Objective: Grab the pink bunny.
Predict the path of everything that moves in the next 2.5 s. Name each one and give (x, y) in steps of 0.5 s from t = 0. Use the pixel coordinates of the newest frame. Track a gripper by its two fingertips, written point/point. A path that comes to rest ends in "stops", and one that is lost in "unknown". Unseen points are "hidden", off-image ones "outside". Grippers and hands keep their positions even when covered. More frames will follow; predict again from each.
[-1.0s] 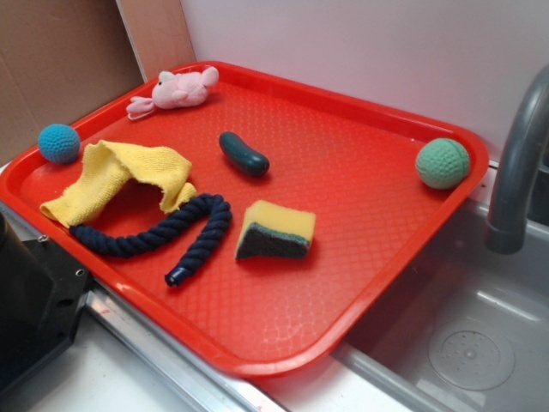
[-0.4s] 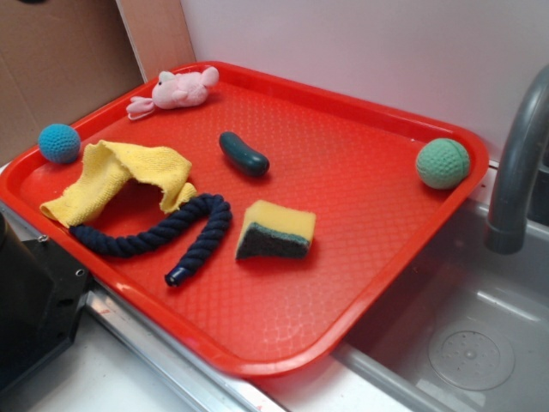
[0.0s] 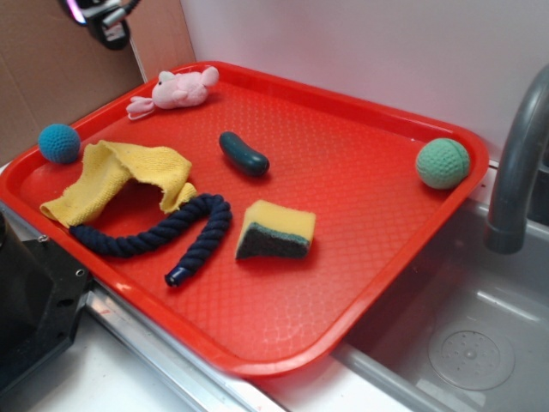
pink plush bunny: (176, 92) (176, 92) (175, 92) (163, 74) (142, 43) (125, 19)
black robot gripper: (117, 45)/(75, 0) (166, 73)/(119, 24) (188, 108)/(146, 65) (182, 94)/(145, 58) (167, 55)/(134, 26) (155, 24)/(125, 0)

